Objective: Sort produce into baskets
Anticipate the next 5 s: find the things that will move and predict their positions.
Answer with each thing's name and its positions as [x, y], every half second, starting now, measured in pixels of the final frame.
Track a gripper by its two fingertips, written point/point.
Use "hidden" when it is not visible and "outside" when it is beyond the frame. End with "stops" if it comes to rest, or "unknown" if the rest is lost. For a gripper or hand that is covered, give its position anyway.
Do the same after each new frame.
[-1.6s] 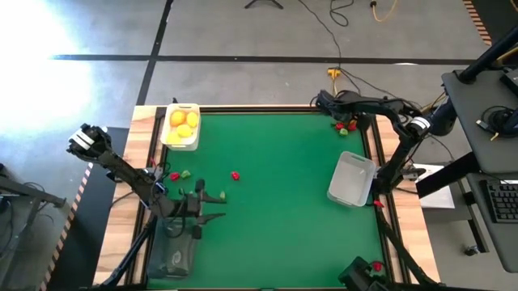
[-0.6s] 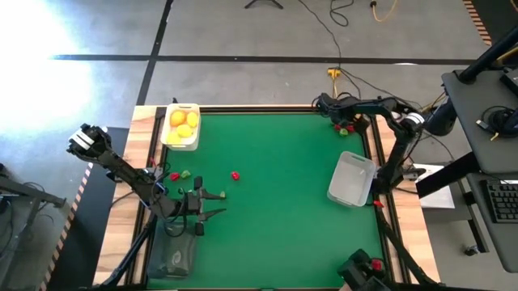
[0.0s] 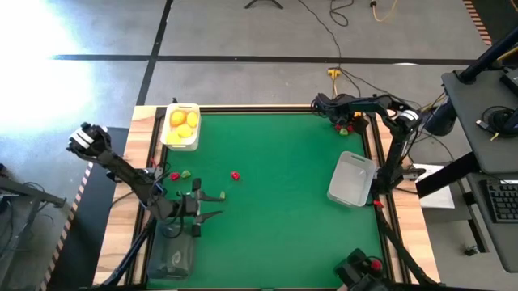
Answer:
orange-yellow mango: [357, 115] [314, 150] [270, 186] [262, 193] [263, 193] [256, 190] [249, 187] [235, 177] [195, 135] [185, 132] [185, 137]
robot's left gripper: [223, 202]/[223, 211] [215, 203]/[215, 210] [215, 196]/[215, 203] [233, 187]/[234, 194] [252, 184]/[255, 201] [265, 183]/[266, 201] [269, 193]/[270, 204] [237, 170]/[241, 179] [181, 133]/[191, 138] [175, 135]/[185, 140] [175, 139]/[184, 145]
robot's right gripper: [348, 113]/[356, 118] [306, 124]/[317, 120] [270, 193]/[275, 183] [263, 203]/[268, 187] [270, 209]/[277, 190] [278, 214]/[285, 195] [281, 204]/[287, 185] [286, 186]/[292, 169] [290, 185]/[296, 169] stops

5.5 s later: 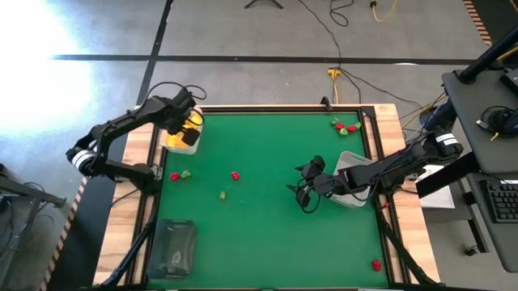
robot's left gripper: [174, 129]/[187, 137] [170, 121]/[184, 127] [203, 148]/[209, 159] [216, 182]/[222, 196] [217, 191]/[228, 201] [219, 192]/[229, 198] [224, 196]/[225, 197] [181, 242]/[181, 245] [174, 244]/[175, 247] [172, 233]/[175, 240] [188, 202]/[194, 215]
robot's right gripper: [286, 185]/[294, 169] [286, 184]/[294, 169] [286, 184]/[294, 169] [285, 184]/[293, 168] [282, 185]/[289, 171] [282, 188]/[290, 174] [283, 188]/[290, 174] [281, 186]/[289, 173] [278, 185]/[285, 172] [278, 185]/[285, 171] [274, 191]/[277, 174]

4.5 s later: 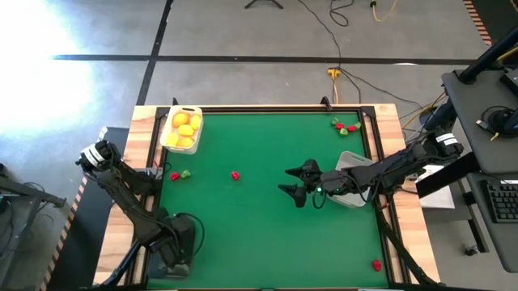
small green vegetable: [185, 174] hidden hidden hidden hidden hidden hidden hidden hidden hidden [180, 228]
robot's left gripper: [172, 233]/[175, 240] [188, 202]/[194, 215] [191, 173]/[196, 185] [182, 172]/[188, 182] [188, 174]/[193, 179] [211, 208]/[212, 210] [180, 243]/[182, 245] [176, 229]/[180, 233] [181, 220]/[189, 230] [221, 208]/[225, 220] [261, 199]/[263, 208]
robot's right gripper: [278, 185]/[285, 171] [274, 191]/[277, 174] [276, 209]/[277, 190] [278, 213]/[278, 194] [278, 213]/[278, 194] [278, 213]/[279, 194] [277, 212]/[278, 193] [277, 212]/[278, 192] [295, 180]/[304, 162] [324, 137]/[341, 129] [323, 119]/[339, 118]

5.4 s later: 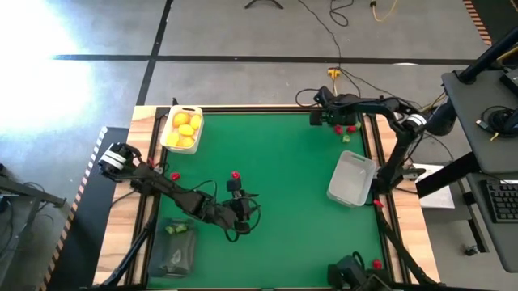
small green vegetable: hidden hidden hidden [270, 211] [271, 212] [271, 214] [272, 217] [249, 227] [223, 237] hidden hidden
robot's left gripper: [259, 196]/[260, 204] [261, 197]/[262, 206] [244, 190]/[245, 199] [241, 195]/[241, 206] [255, 207]/[256, 221] [267, 211]/[267, 225] [272, 211]/[272, 223] [271, 215]/[270, 218] [227, 238]/[227, 241] [178, 241]/[178, 243] [169, 235]/[170, 239]
robot's right gripper: [322, 121]/[336, 122] [326, 121]/[331, 121] [300, 140]/[302, 139] [272, 208]/[272, 205] [272, 218]/[272, 214] [276, 226]/[277, 212] [277, 238]/[278, 222] [279, 235]/[279, 220] [279, 233]/[280, 218] stops

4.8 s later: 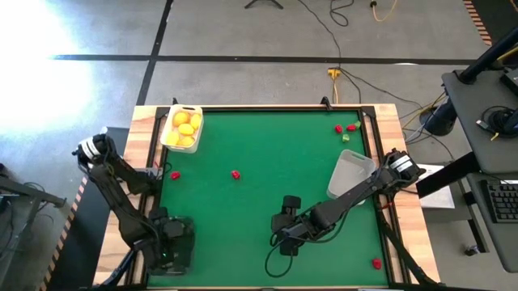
robot's left gripper: [170, 237]/[170, 240] [165, 228]/[166, 236] [195, 219]/[197, 229] [249, 209]/[250, 216] [247, 185]/[248, 190] stops
robot's right gripper: [276, 234]/[278, 217] [277, 229]/[279, 210] [288, 199]/[297, 183] [316, 156]/[327, 147] [339, 139]/[350, 134] [340, 138]/[351, 138] [340, 139]/[347, 140] [339, 136]/[344, 136] [301, 151]/[305, 149] [287, 177]/[290, 174] [283, 190]/[286, 184]

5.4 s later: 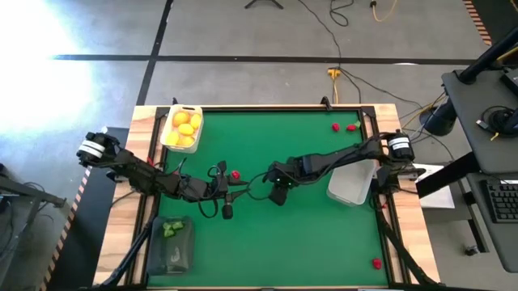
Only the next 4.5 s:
robot's right gripper: [274, 188]/[277, 182] [285, 193]/[288, 186] [273, 187]/[276, 180] [316, 147]/[321, 141] [341, 126]/[346, 123] [348, 120]/[353, 120] [353, 121]/[357, 123] [350, 122]/[355, 125] [349, 116]/[357, 121] [345, 112]/[355, 114]

